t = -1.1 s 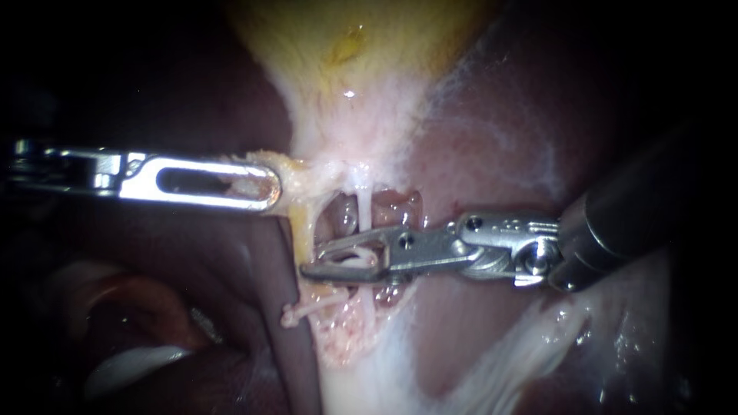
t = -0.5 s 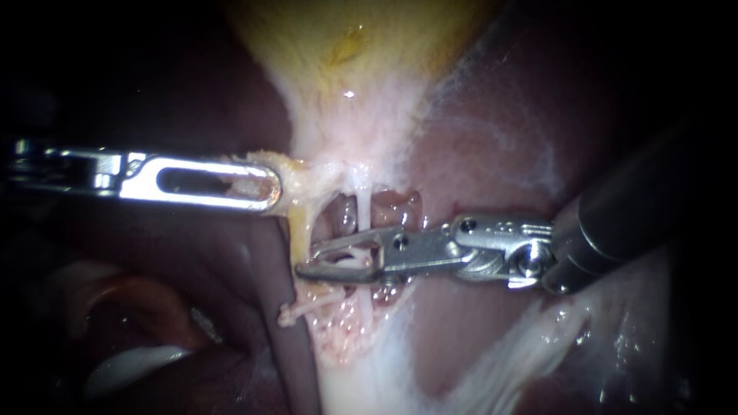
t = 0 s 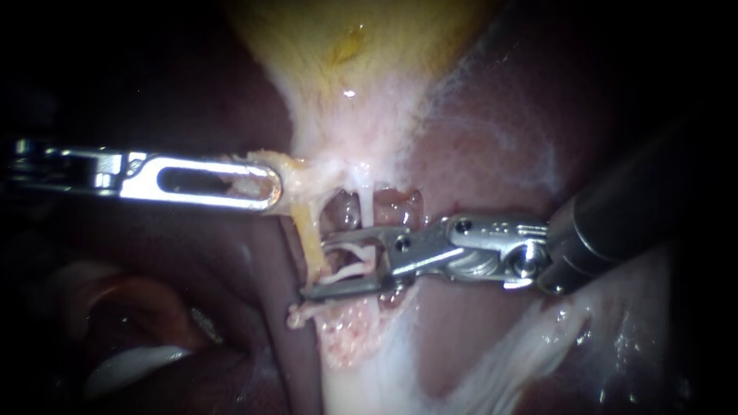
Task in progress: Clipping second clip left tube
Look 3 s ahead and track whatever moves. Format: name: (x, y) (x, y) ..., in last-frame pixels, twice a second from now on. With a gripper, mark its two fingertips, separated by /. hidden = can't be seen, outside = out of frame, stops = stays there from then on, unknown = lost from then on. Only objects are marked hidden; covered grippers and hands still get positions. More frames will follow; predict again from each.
white surgical clip: (345, 261) (330, 272) (322, 290) (317, 297) (313, 302) stops
right gripper: (310, 246)/(302, 292) (295, 249)/(287, 310) (284, 270)/(279, 331) (279, 276)/(275, 337) (272, 286)/(269, 334) (270, 297)/(268, 320) (274, 301)/(272, 314)

